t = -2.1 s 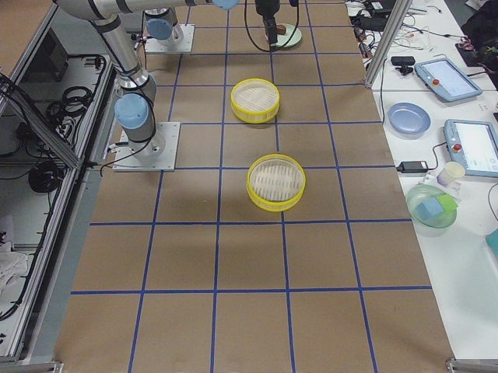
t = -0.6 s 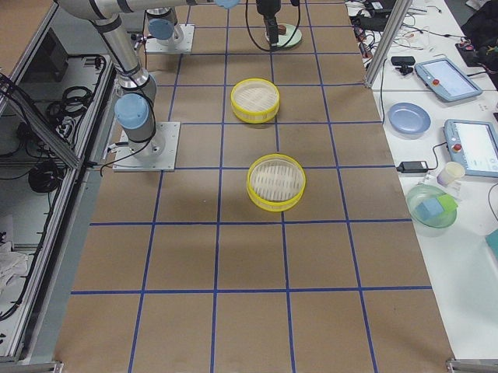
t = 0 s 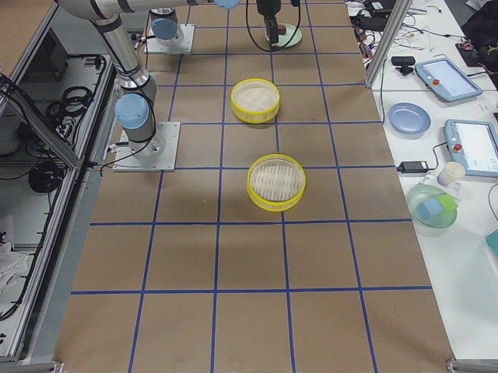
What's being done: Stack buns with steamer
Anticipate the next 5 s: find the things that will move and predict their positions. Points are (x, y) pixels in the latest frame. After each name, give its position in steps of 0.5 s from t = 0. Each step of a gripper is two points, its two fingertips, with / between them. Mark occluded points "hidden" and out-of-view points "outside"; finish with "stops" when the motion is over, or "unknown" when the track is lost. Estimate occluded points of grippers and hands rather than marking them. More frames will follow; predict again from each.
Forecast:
yellow steamer basket: (275, 183) (275, 183) (275, 183) (275, 183) (275, 183) (275, 183) (275, 183) (274, 182) (270, 181) (268, 157) (266, 121)
white bun: hidden hidden hidden hidden hidden (281, 20) (277, 34) (270, 55) (259, 74) hidden hidden
robot's left gripper: outside/(274, 7) (269, 13)/(276, 22) (268, 24)/(275, 33) (269, 28)/(275, 36) (270, 31)/(271, 33) (278, 22)/(279, 23) (280, 32)/(280, 32) (267, 57)/(268, 58) (257, 76)/(258, 76) (250, 80)/(254, 84) (259, 63)/(267, 71)
robot's right gripper: (271, 36)/(274, 51) (273, 50)/(276, 66) (277, 80)/(281, 97) (277, 84)/(280, 102) (279, 109)/(284, 128) (282, 156)/(290, 176) (278, 182)/(288, 201) (278, 193)/(287, 209) (280, 203)/(281, 206) (274, 186)/(275, 188) (270, 139)/(271, 141)

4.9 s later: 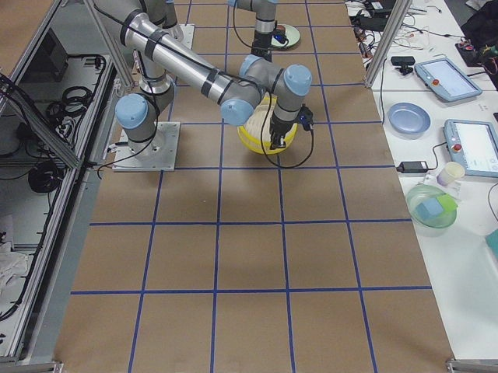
yellow steamer basket: (267, 127) (262, 103) (259, 86) (258, 87) stops
brown bun: (280, 30) (280, 30) (280, 30) (280, 30) (280, 30) hidden hidden hidden hidden (266, 59) (259, 69)
robot's left gripper: (255, 69)/(262, 77) (273, 40)/(279, 48) (280, 20)/(281, 30) (283, 15)/(280, 24) (285, 21)/(280, 28) (284, 30)/(278, 37) (283, 34)/(280, 37) (290, 31)/(290, 33) (290, 40)/(290, 41) (270, 61)/(271, 62) (259, 69)/(262, 71)
robot's right gripper: (272, 149)/(273, 151) (261, 113)/(261, 115) (260, 103)/(260, 104) (259, 104)/(260, 105) (259, 106)/(259, 108) (260, 106)/(260, 108) (277, 71)/(279, 85) (282, 35)/(284, 51) (279, 38)/(280, 53) stops

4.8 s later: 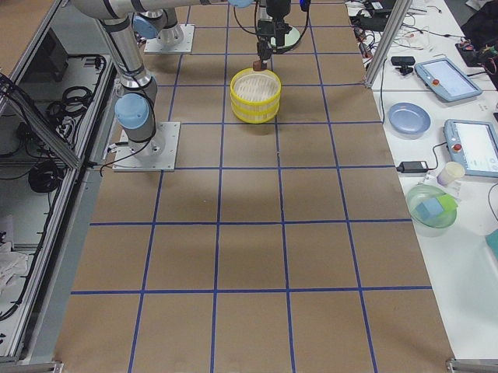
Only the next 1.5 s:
brown bun: (259, 65) (259, 72) (258, 78) (258, 78)
robot's left gripper: (262, 69)/(263, 69) (260, 65)/(265, 69) (276, 42)/(280, 48) (280, 5)/(281, 14)

